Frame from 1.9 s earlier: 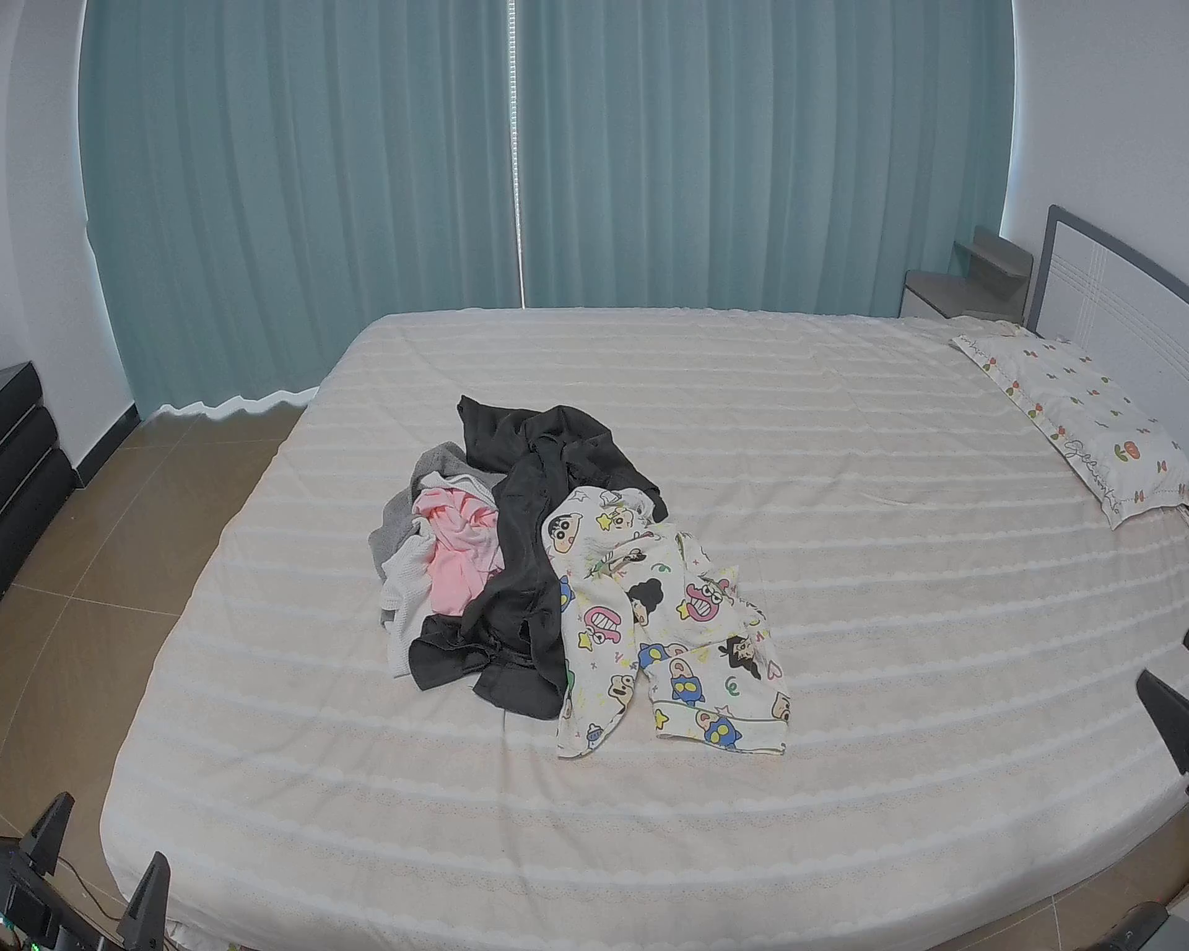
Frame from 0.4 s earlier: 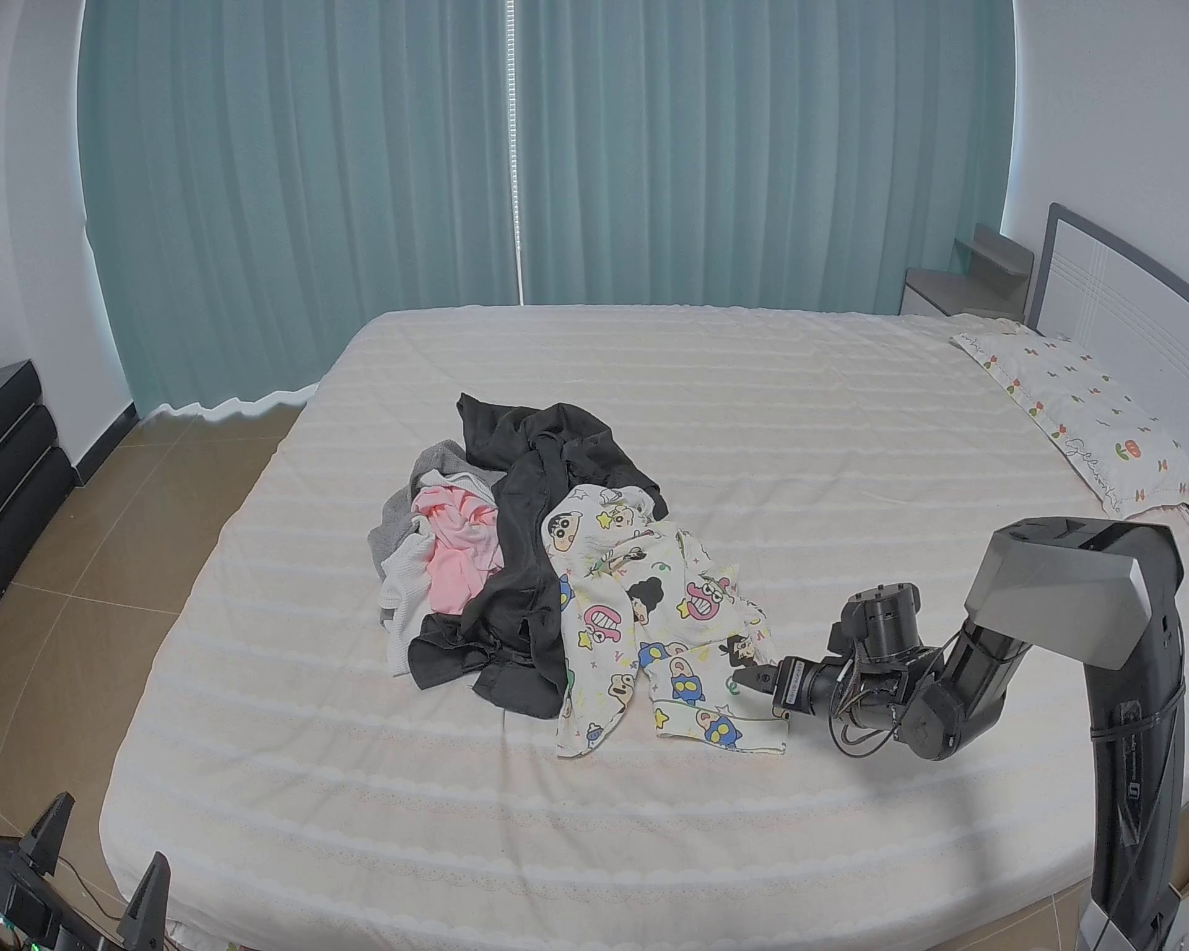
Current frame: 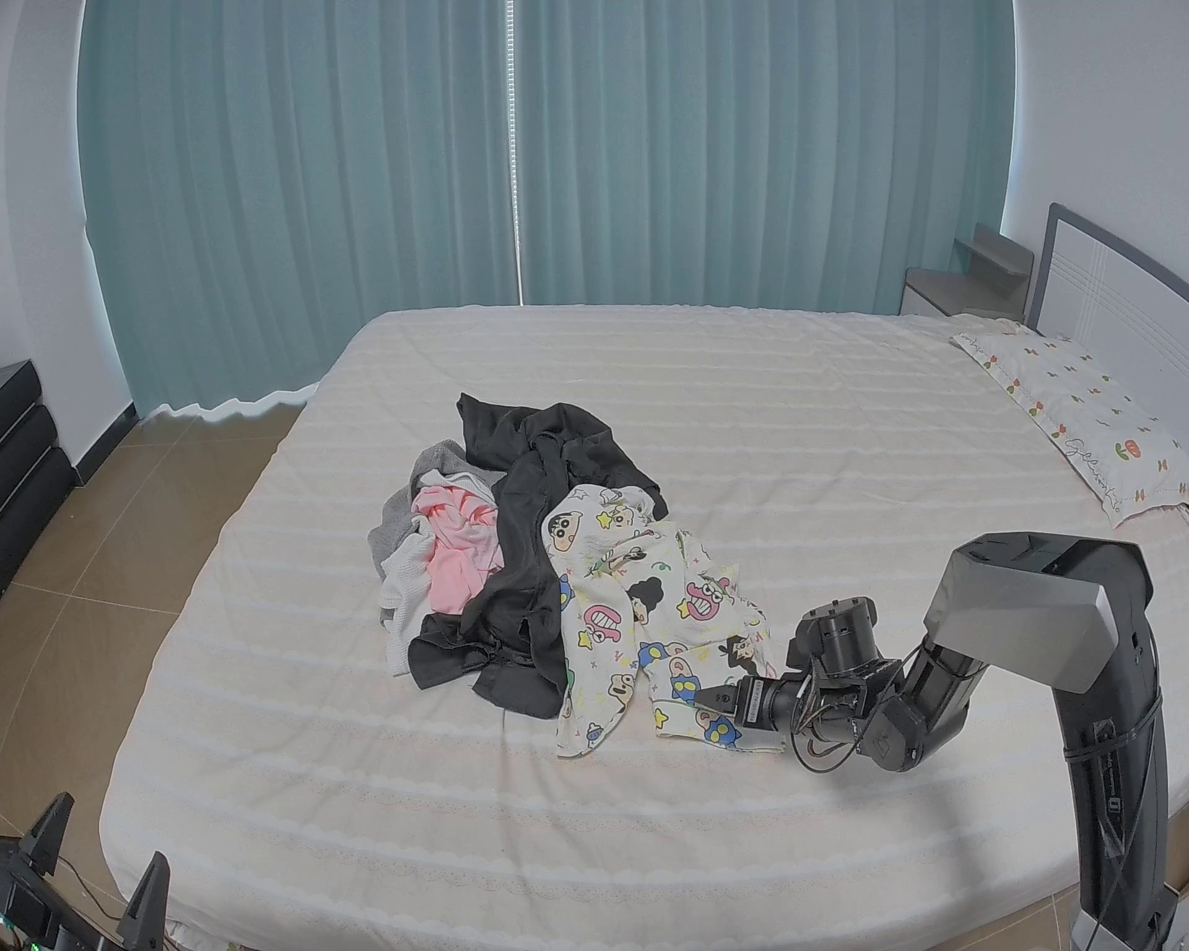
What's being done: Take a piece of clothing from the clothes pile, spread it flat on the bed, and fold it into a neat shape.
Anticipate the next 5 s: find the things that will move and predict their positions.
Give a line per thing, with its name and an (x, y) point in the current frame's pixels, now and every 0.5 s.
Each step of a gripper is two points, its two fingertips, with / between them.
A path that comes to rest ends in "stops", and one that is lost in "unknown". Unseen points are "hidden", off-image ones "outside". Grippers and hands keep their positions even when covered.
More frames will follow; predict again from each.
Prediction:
white cartoon-print pajama shirt: (658, 624) (656, 623) (652, 618) (653, 614) (667, 607) (717, 609) (751, 589) (752, 581) (746, 575) (745, 563) (745, 563)
robot's left gripper: (72, 798)/(160, 854) (72, 798)/(160, 854) (72, 798)/(160, 854) (71, 797)/(160, 854) outside/(53, 780) (215, 663)/(283, 767) (456, 709)/(538, 786) (545, 745)/(628, 801) (562, 737)/(643, 781) (565, 710)/(643, 745) (589, 716)/(592, 717)
robot's right gripper: (699, 695)/(765, 705) (718, 708)/(732, 709) (727, 666)/(730, 666) (768, 654)/(771, 654) (798, 578)/(801, 578) (851, 449)/(853, 451) (860, 345)/(861, 348) (837, 323)/(839, 325) (822, 311)/(823, 314) (818, 290)/(820, 293) (824, 290)/(826, 293)

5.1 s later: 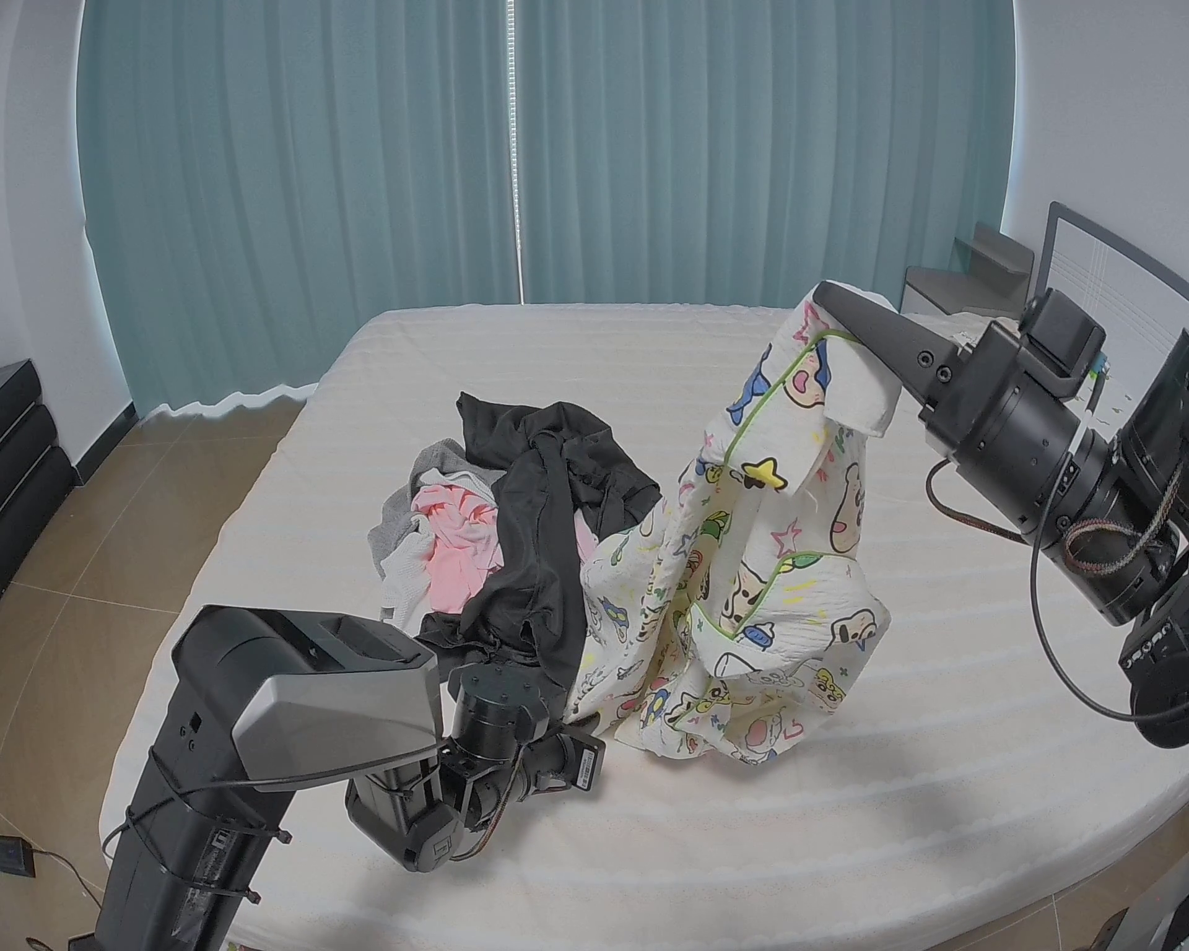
white cartoon-print pajama shirt: (745, 563) (765, 602) (711, 574) (662, 485) (650, 483) (645, 516) (647, 531) (653, 530) (659, 530) (665, 531) (672, 535)
robot's left gripper: (586, 711)/(589, 712) (521, 619)/(524, 620) (405, 431)/(408, 431) (337, 274)/(341, 272) (274, 264)/(278, 261) (287, 335)/(291, 333) (293, 356)/(296, 354) (300, 362)/(304, 359) (314, 359)/(318, 356) (321, 347)/(324, 344) (328, 340)/(332, 337)
robot's right gripper: (827, 292)/(829, 295) (884, 361)/(886, 363) (949, 392)/(951, 394) (992, 208)/(994, 212) (1048, 159)/(1050, 163) (1024, 224)/(1025, 228) (1016, 253)/(1018, 256) (1040, 240)/(1042, 244) (1058, 239)/(1059, 242) (1057, 232)/(1058, 236) (1060, 222)/(1061, 226)

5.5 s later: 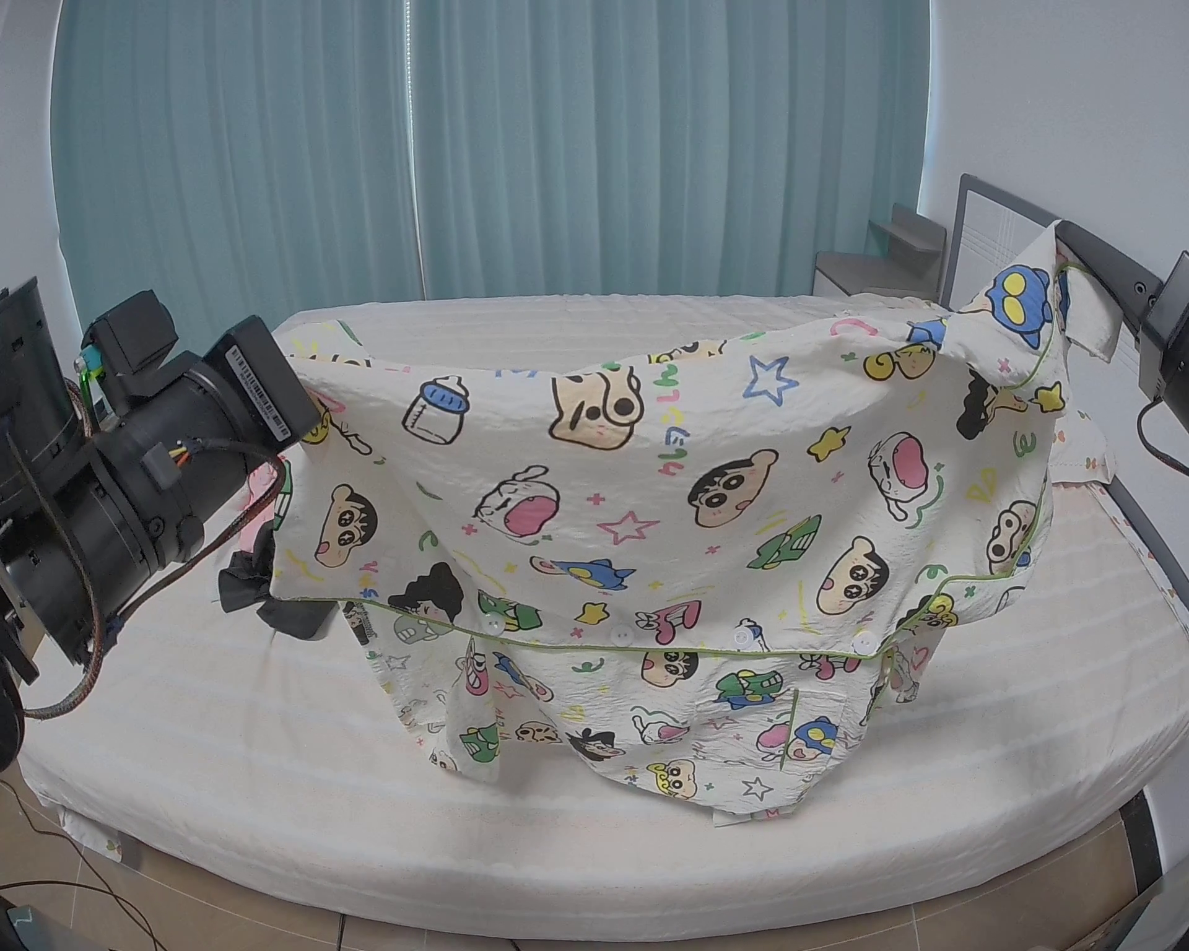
white cartoon-print pajama shirt: (678, 539) (684, 532) (686, 538) (682, 564) (693, 618) (687, 634) (694, 661) (699, 714) (694, 736) (687, 751) (686, 758)
robot's left gripper: (338, 342)/(342, 340) (342, 341)/(346, 338) (316, 338)/(320, 335) (236, 350)/(239, 347) (252, 460)/(255, 459) (325, 490)/(329, 489) (390, 468)/(395, 467) (485, 512)/(488, 511) (513, 562)/(516, 562) (499, 573)/(502, 573) (441, 580)/(512, 565)
robot's right gripper: (1063, 226)/(1065, 230) (1068, 215)/(1069, 219) (1107, 204)/(1107, 208) (1177, 209)/(1176, 213) (1138, 289)/(1137, 292) (1073, 348)/(1074, 350) (1026, 357)/(1028, 359) (958, 428)/(960, 429) (894, 510)/(896, 511) (842, 528)/(879, 545) (829, 530)/(871, 564)

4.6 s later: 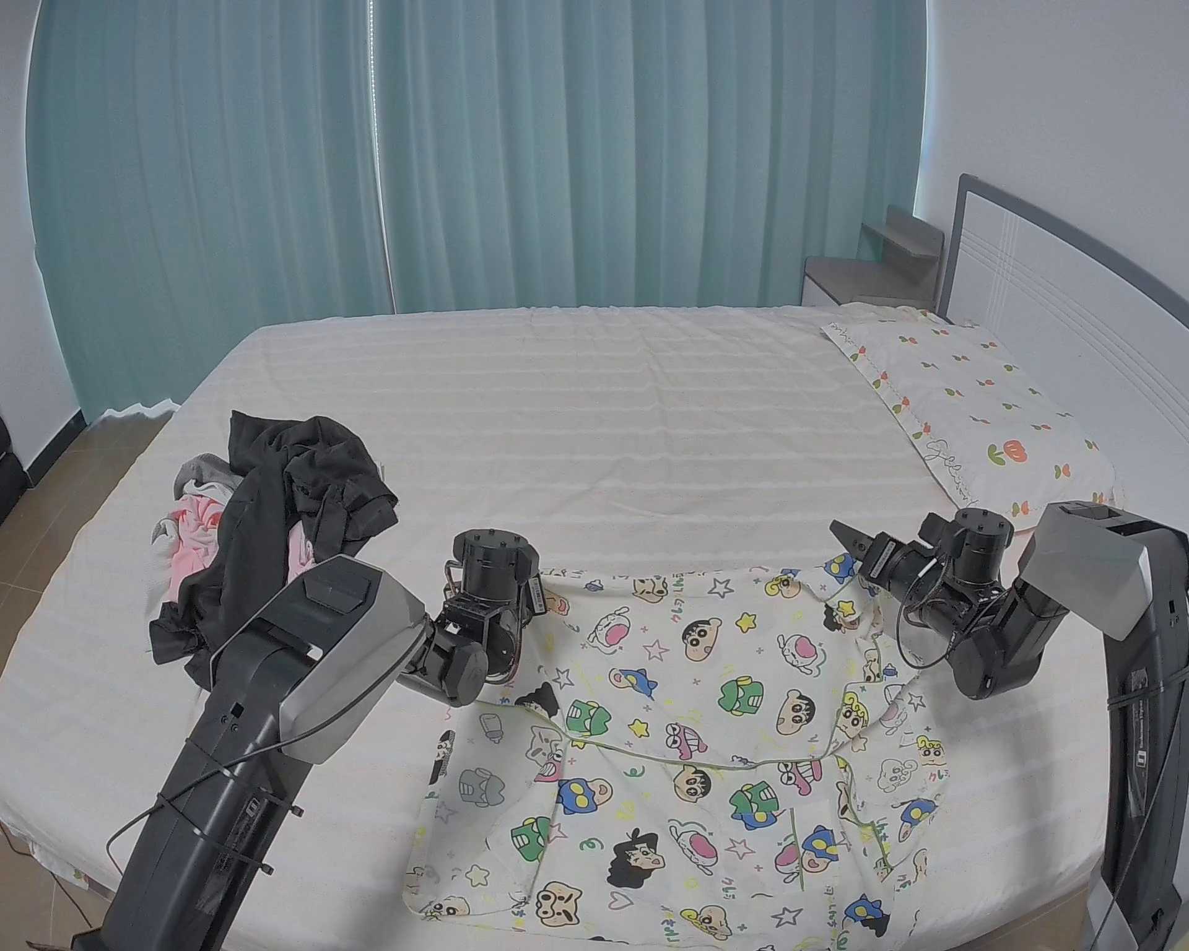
robot's left gripper: (488, 578)/(502, 575) (434, 580)/(505, 565) (400, 577)/(472, 556) (392, 600)/(461, 561) (377, 630)/(437, 580) (378, 643)/(437, 594) (380, 651)/(440, 603) stops
robot's right gripper: (835, 523)/(881, 547) (831, 530)/(871, 568) (856, 517)/(893, 568) (886, 528)/(923, 582) (820, 557)/(862, 610) (821, 591)/(865, 638) (807, 563)/(850, 610) (796, 474)/(836, 523) (784, 459)/(827, 505) (775, 452)/(830, 492) (788, 480)/(844, 511)

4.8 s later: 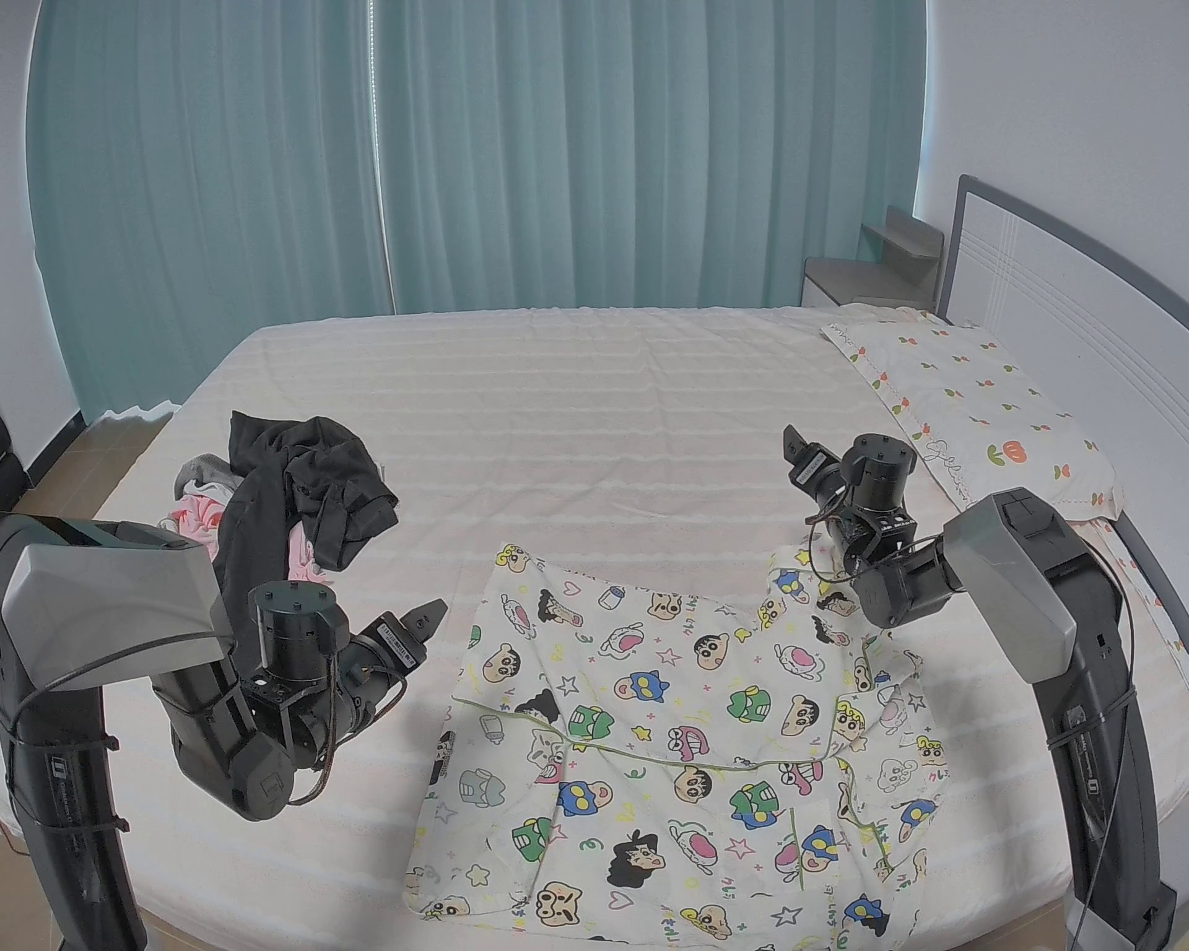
white cartoon-print pajama shirt: (687, 750) (687, 750) (687, 750) (687, 750) (687, 750) (687, 750) (696, 749) (719, 746) stops
robot's left gripper: (379, 655)/(438, 608) (378, 656)/(438, 609) (378, 653)/(434, 600) (386, 656)/(440, 602) (386, 656)/(441, 602) (384, 655)/(440, 601) (383, 655)/(439, 600) (383, 656)/(439, 602) (407, 668)/(467, 617) (484, 814)/(565, 785) (502, 860)/(587, 841)
robot's right gripper: (792, 443)/(846, 480) (817, 519)/(871, 552) (913, 605)/(955, 641) (927, 711)/(973, 736) (890, 725)/(939, 743) (925, 732)/(927, 733) (975, 716)/(977, 717) (1011, 695)/(1012, 696) (998, 682)/(1028, 704) (978, 666)/(1012, 715) (974, 672)/(1006, 722)

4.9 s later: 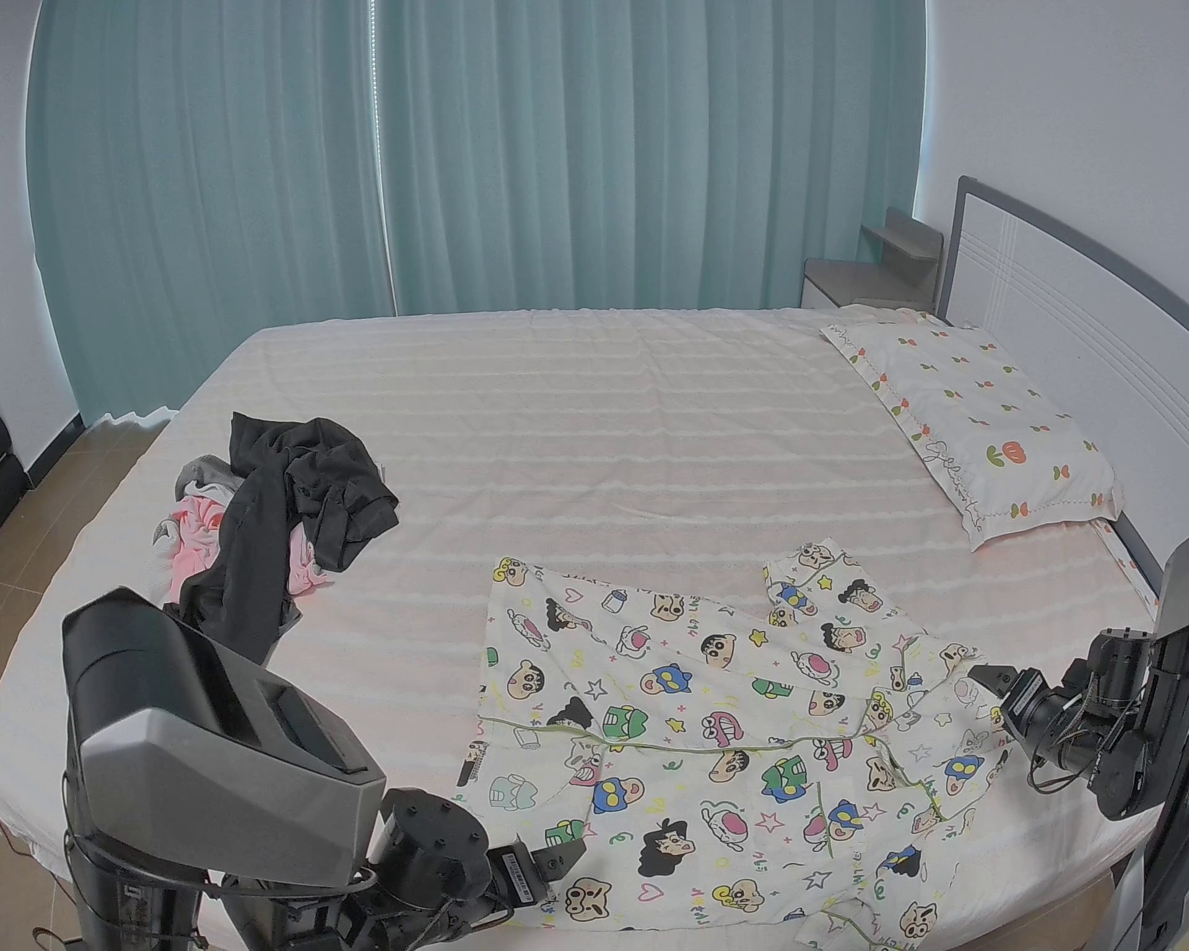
white cartoon-print pajama shirt: (725, 745) (725, 745) (725, 745) (723, 745) (723, 745) (723, 745) (722, 738) (718, 715) (716, 694) (713, 674) (711, 658)
robot's left gripper: (492, 862)/(577, 843) (521, 847)/(608, 832) (530, 830)/(537, 829) (488, 767)/(491, 767) (470, 748)/(473, 747) (425, 757)/(502, 743) (413, 821)/(491, 798) (416, 838)/(494, 815) (425, 831)/(498, 800) (439, 796)/(511, 763) (460, 776)/(483, 765)
robot's right gripper: (974, 672)/(1006, 722) (976, 671)/(1008, 722) (977, 671)/(1009, 722) (976, 675)/(1009, 726) (976, 677)/(1009, 727) (976, 679)/(1009, 729) (976, 686)/(1011, 732) (969, 689)/(1006, 733) (950, 707)/(993, 745) (932, 727)/(978, 761) (916, 772)/(970, 792)

